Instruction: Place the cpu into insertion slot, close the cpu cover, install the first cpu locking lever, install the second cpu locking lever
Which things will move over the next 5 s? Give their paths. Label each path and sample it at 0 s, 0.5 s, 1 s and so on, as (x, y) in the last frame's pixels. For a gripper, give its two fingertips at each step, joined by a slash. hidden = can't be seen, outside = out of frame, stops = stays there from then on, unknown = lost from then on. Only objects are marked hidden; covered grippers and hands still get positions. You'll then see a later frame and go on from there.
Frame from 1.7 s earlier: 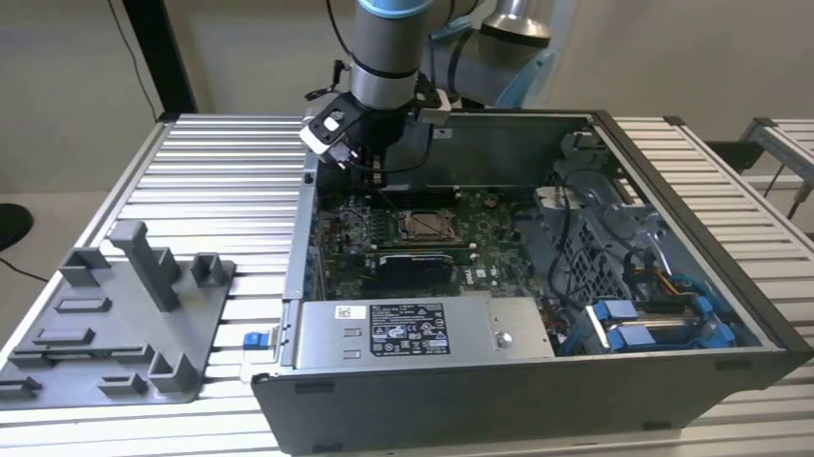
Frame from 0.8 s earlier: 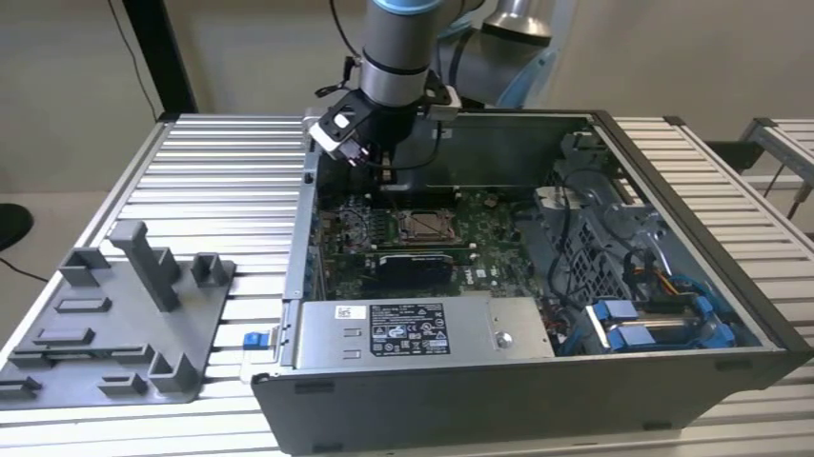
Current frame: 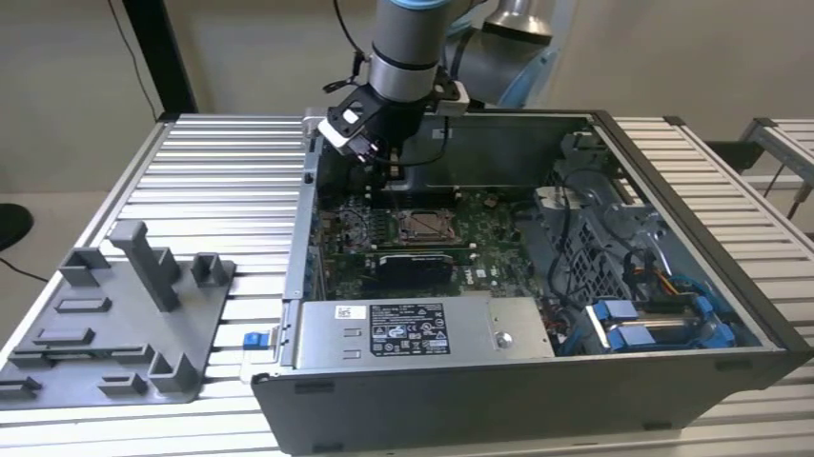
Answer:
metal cpu locking lever: (394, 198) (398, 197) (402, 197) (405, 197) (406, 197) (407, 198) stops
gripper: (377, 189)/(377, 189) (384, 188)/(384, 188) (392, 188)/(392, 188) (398, 187)/(398, 187) (399, 187)/(399, 187) (397, 191)/(397, 191) stops

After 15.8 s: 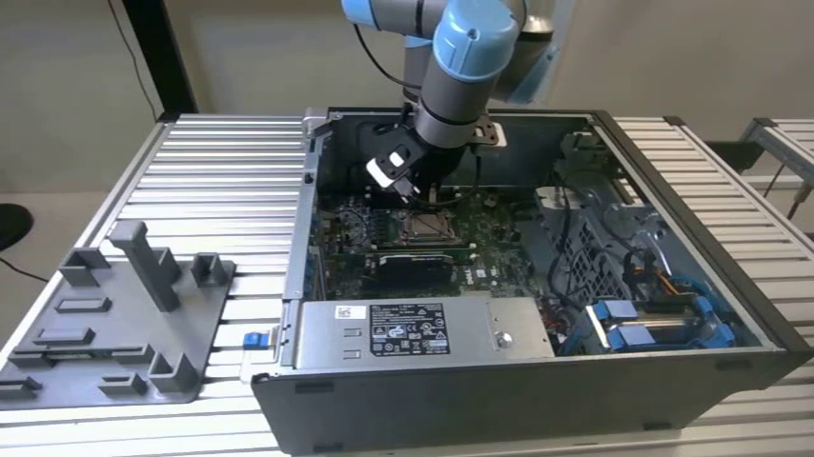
gripper: (412, 211)/(412, 211) (412, 211)/(412, 211) (412, 212)/(412, 212) (412, 211)/(412, 211) (412, 209)/(412, 209) (407, 205)/(407, 205) (399, 203)/(399, 203) (393, 202)/(393, 202) stops

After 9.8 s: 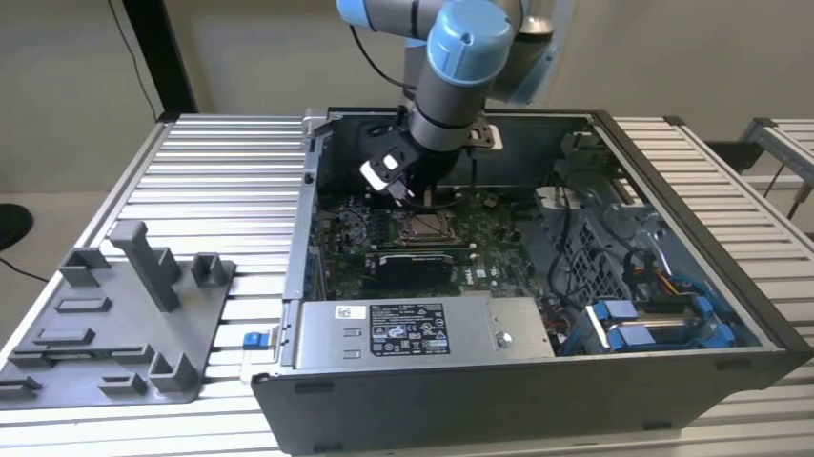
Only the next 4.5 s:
gripper: (408, 212)/(408, 212) (410, 212)/(410, 212) (411, 213)/(411, 213) (411, 213)/(411, 213) (411, 211)/(411, 211) (411, 209)/(411, 209) (409, 206)/(409, 206) (405, 204)/(405, 204) (396, 203)/(396, 203) (392, 199)/(392, 199)

